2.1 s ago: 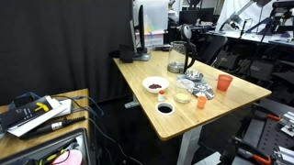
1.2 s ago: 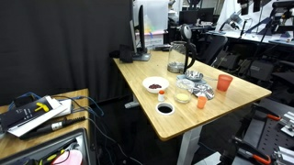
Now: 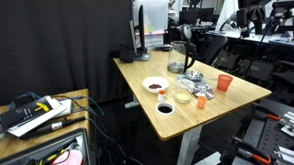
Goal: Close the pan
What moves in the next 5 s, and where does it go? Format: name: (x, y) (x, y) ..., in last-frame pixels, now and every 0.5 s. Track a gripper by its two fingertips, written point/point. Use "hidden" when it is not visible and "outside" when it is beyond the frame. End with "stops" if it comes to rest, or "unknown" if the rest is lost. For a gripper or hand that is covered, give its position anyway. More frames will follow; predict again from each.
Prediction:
gripper: (257, 34)/(246, 37) (257, 33)/(246, 37) (239, 43)/(224, 46) (236, 45)/(220, 48) (232, 50)/(215, 52) (227, 63)/(210, 64) (227, 62)/(210, 63) (221, 71)/(204, 70) (222, 80)/(204, 79) (222, 81)/(204, 79) (217, 87)/(199, 82)

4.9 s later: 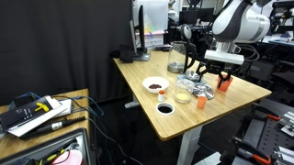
shiny metal pan lid: (203, 91) (203, 91) (203, 91) (203, 91) (203, 91) (202, 90) (201, 88) (200, 85) (197, 80) (194, 75) (192, 71)
gripper: (218, 86)/(200, 82) (214, 91)/(198, 85) (212, 94)/(197, 88) (211, 93)/(196, 88) (204, 92)/(197, 89) (201, 91)/(201, 91) (200, 91)/(200, 91) (200, 84)/(199, 84) (196, 71)/(196, 70) (194, 69)/(194, 69) (192, 71)/(191, 70)

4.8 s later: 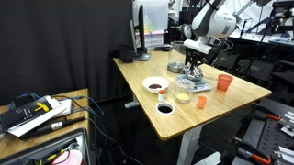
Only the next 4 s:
gripper: (192, 70)/(191, 70) (192, 71)/(191, 70) (193, 70)/(192, 70) (192, 72)/(192, 72) (191, 72)/(191, 72) (192, 72)/(192, 72) (194, 74)/(191, 73) (198, 74)/(189, 70) (206, 70)/(192, 66)

